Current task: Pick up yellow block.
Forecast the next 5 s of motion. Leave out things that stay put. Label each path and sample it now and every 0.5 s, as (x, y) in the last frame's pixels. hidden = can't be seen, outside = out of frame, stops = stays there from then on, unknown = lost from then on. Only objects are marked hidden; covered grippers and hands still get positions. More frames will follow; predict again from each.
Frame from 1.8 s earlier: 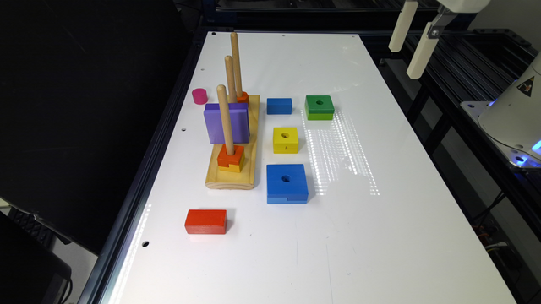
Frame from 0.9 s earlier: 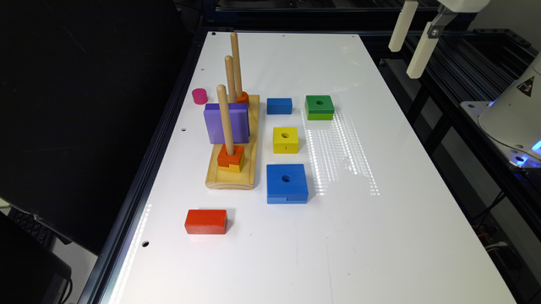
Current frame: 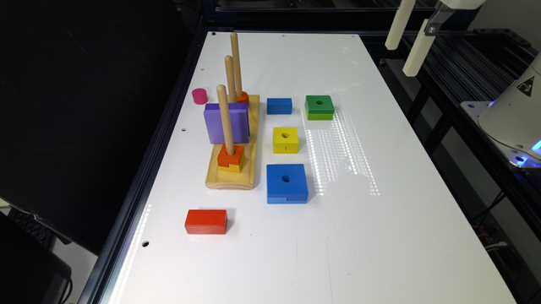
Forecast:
gripper: (399, 45) (387, 46) (381, 47) (375, 46) (368, 46) (354, 47) (345, 46) (334, 47) (323, 46) (317, 46) (312, 60)

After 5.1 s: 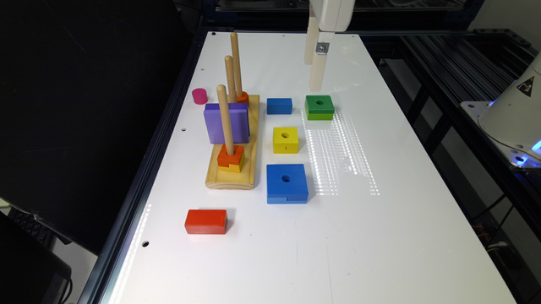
gripper: (312, 60) (310, 69) (305, 84) (302, 84) (300, 88) (300, 91) (298, 101) (296, 107) (294, 106) (287, 109) (286, 115)

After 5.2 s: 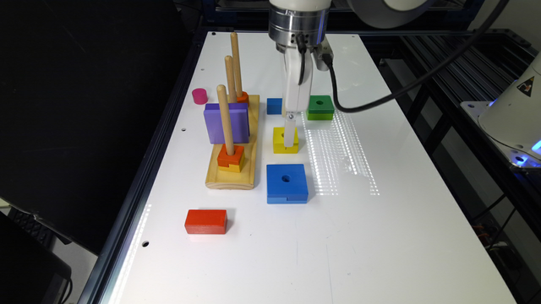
gripper: (286, 116) (285, 123) (285, 124) (284, 131) stops

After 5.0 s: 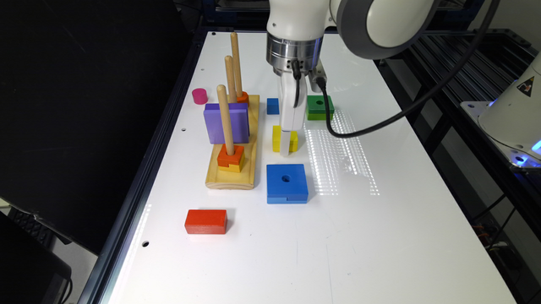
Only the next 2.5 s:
yellow block with hole: (285, 139) (287, 125) (287, 112) (290, 93) (293, 78) (296, 60)
gripper: (283, 131) (285, 117) (286, 105) (288, 87) (291, 74) (295, 51)

